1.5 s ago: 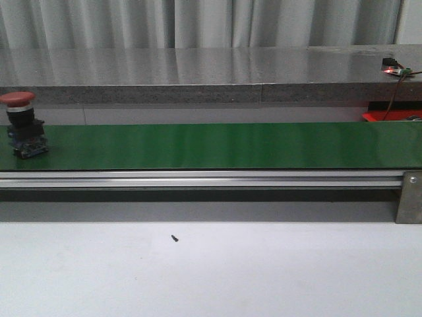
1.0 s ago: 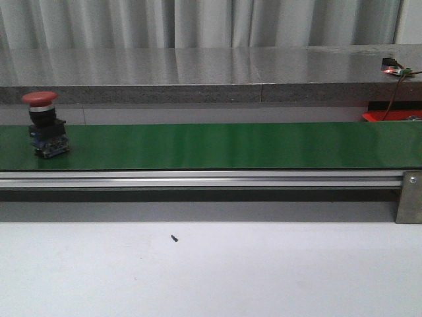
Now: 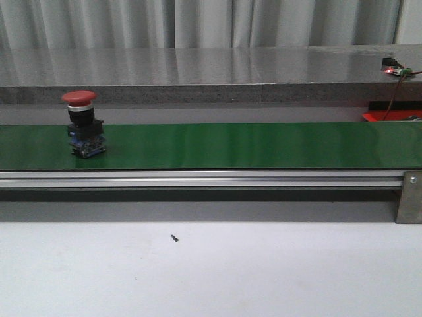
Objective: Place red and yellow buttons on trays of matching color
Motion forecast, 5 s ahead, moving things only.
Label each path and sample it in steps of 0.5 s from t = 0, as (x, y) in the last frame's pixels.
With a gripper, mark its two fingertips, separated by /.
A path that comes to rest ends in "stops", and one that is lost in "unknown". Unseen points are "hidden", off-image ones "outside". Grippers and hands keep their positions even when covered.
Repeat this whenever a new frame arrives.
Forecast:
red mushroom push button: (84, 124) (101, 124) (117, 124) (138, 124) (159, 124) (179, 124) (201, 124) (220, 124) (239, 123) (260, 123) (278, 123)
red mushroom push button: hidden hidden hidden hidden hidden hidden (2, 125) (12, 125) (28, 124) (48, 124) (67, 124)
robot's right gripper: outside outside outside outside outside outside outside outside (406, 43)/outside (310, 68)/(343, 64) (288, 108)/(316, 101)

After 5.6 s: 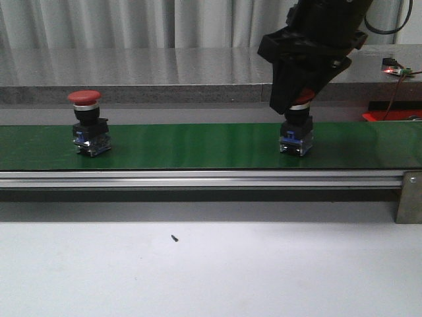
red mushroom push button: (298, 123) (346, 82) hidden hidden hidden hidden hidden hidden hidden hidden hidden
red mushroom push button: (89, 124) (107, 124) (121, 124) (140, 123) (160, 123) (179, 123) (198, 123) (219, 123) (237, 122) (257, 122) (275, 119)
robot's right gripper: (283, 109)/(302, 104) (326, 71)/(346, 68) outside outside outside outside outside (403, 60)/outside (322, 86)/(345, 83) (272, 102)/(293, 102) (267, 106)/(284, 106)

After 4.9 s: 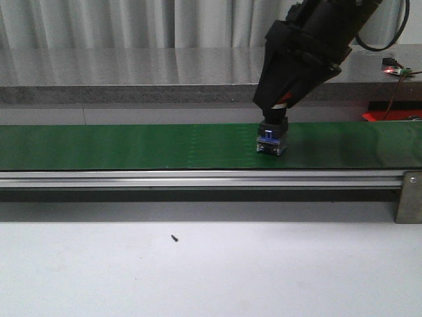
red mushroom push button: (274, 122) (281, 108) (376, 76) hidden hidden hidden hidden hidden hidden hidden hidden
robot's right gripper: (265, 105)/(286, 105) (272, 94)/(288, 94) (364, 62)/(383, 66) outside outside outside (419, 109)/outside outside outside outside outside

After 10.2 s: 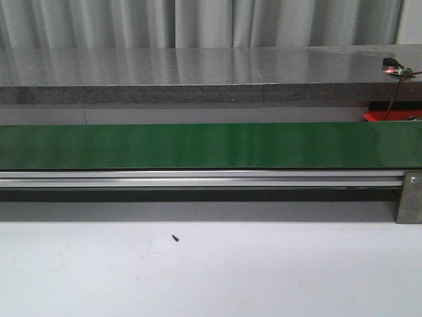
red mushroom push button: hidden hidden hidden hidden hidden hidden hidden hidden (9, 130) (24, 130) (41, 129)

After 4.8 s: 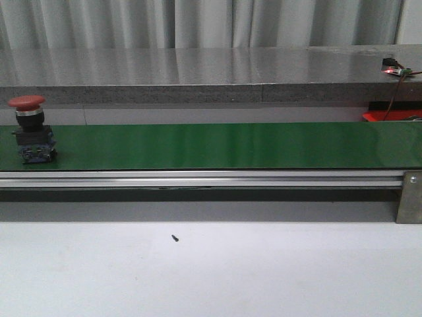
red mushroom push button: (33, 129) (54, 129) (74, 129) (90, 129) (111, 129) (129, 129) (147, 129) (168, 128) (188, 128) (206, 128) (226, 128)
yellow mushroom push button: hidden hidden hidden hidden hidden hidden hidden (12, 130) (21, 129) (37, 129) (57, 129)
robot's right gripper: outside outside outside outside outside outside outside outside outside (398, 32)/outside (270, 73)/(305, 79)

